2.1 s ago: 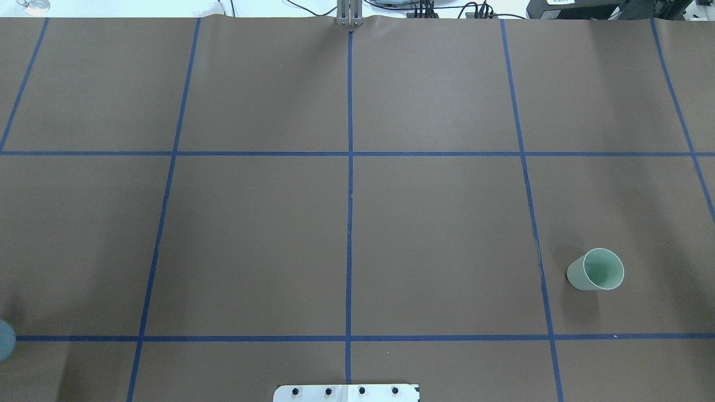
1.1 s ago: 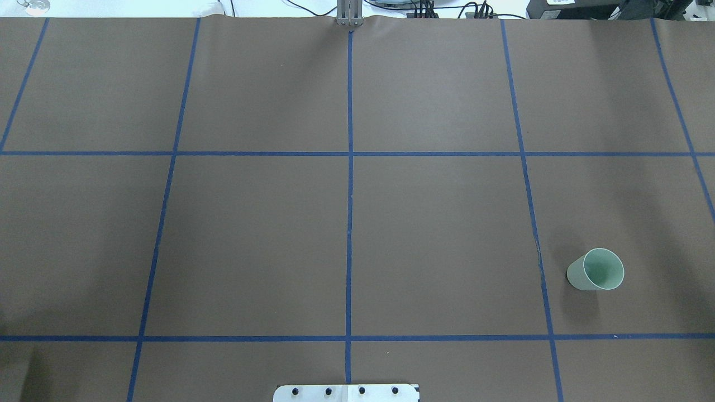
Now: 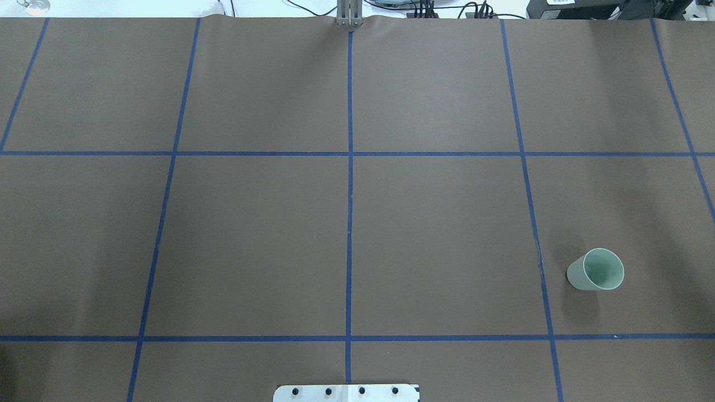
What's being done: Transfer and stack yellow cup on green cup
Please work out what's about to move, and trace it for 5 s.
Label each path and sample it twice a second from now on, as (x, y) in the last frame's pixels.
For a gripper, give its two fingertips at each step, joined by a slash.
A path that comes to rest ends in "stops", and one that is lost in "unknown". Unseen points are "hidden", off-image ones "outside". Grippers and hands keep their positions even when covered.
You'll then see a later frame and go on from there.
yellow cup: hidden hidden hidden hidden hidden hidden hidden (147, 23) (211, 49) (261, 111) (287, 150)
robot's left gripper: outside outside outside outside outside outside (47, 3)/outside (141, 11)/(174, 11) (213, 48)/(237, 55) (275, 115)/(293, 128) (294, 145)/(308, 162)
robot's right gripper: outside outside outside outside (714, 125)/outside (703, 100)/outside (695, 99)/outside (674, 100)/outside (577, 90)/(616, 94) (488, 89)/(527, 96) (397, 135)/(437, 141)

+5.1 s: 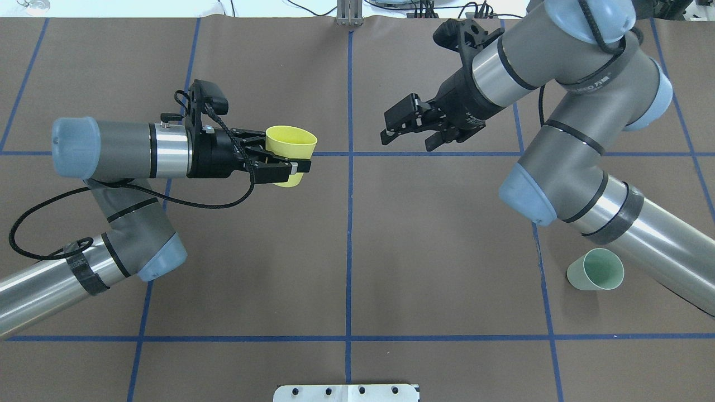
yellow cup: (289, 154) (297, 187) (311, 204) (324, 213) (327, 216) (331, 220) stops
robot's left gripper: (296, 149)/(309, 166) (304, 178)/(316, 200) (317, 194)/(328, 218) (334, 207)/(346, 232) (340, 211)/(351, 236) stops
robot's right gripper: (385, 140)/(426, 146) (343, 174)/(385, 180) (334, 177)/(377, 190) (333, 187)/(375, 201) (335, 198)/(373, 210) (335, 208)/(371, 219) (334, 212)/(371, 224) (338, 216)/(365, 224) (340, 217)/(363, 224) (346, 220)/(360, 224) (353, 222)/(355, 223)

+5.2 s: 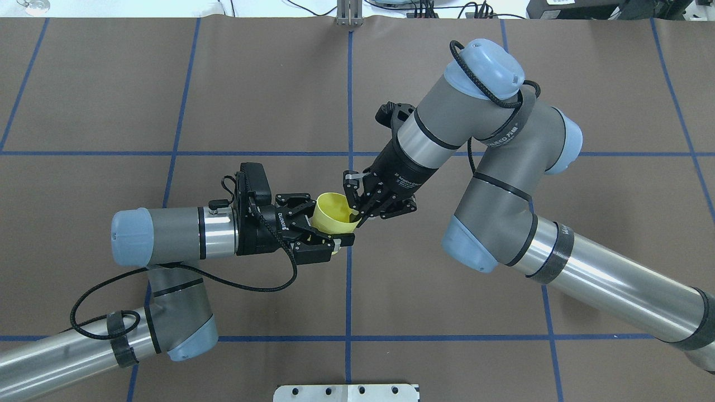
yellow cup: (333, 220) (340, 215) (374, 190) (420, 142) (501, 134) (573, 170) (614, 208) (619, 228) (614, 238) (611, 244) (610, 248)
robot's left gripper: (341, 211)/(354, 238) (337, 208)/(352, 242) (333, 208)/(350, 239) (282, 180)/(305, 206) (213, 142)/(249, 161) (138, 106)/(179, 126) (108, 94)/(150, 114) (100, 89)/(142, 108) stops
robot's right gripper: (353, 222)/(355, 223) (358, 219)/(360, 219) (394, 193)/(396, 194) (437, 144)/(439, 145) (517, 127)/(519, 127) (593, 163)/(596, 163) (639, 202)/(642, 202) (634, 223)/(636, 222) (630, 231)/(632, 230) (627, 237)/(629, 236) (624, 242)/(626, 241)

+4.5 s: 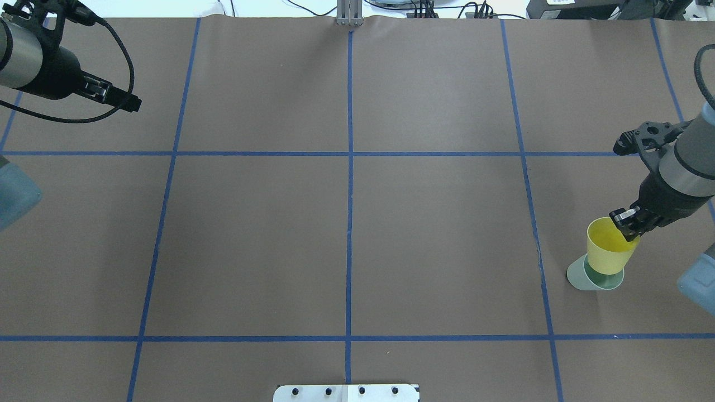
yellow cup: (611, 245) (610, 248) (609, 252) (608, 256) (607, 259) (606, 263) stops
robot's left gripper: (96, 87)/(138, 106) (96, 87)/(139, 106) (96, 87)/(139, 106) (96, 87)/(138, 106) (95, 87)/(138, 106) (77, 78)/(122, 97) outside/(38, 82) outside outside outside outside
robot's right gripper: (627, 237)/(629, 236) (624, 242)/(626, 241) (625, 244)/(627, 243) (623, 246)/(626, 246) (610, 249)/(636, 242) (605, 238)/(653, 226) (665, 178)/outside outside outside outside outside

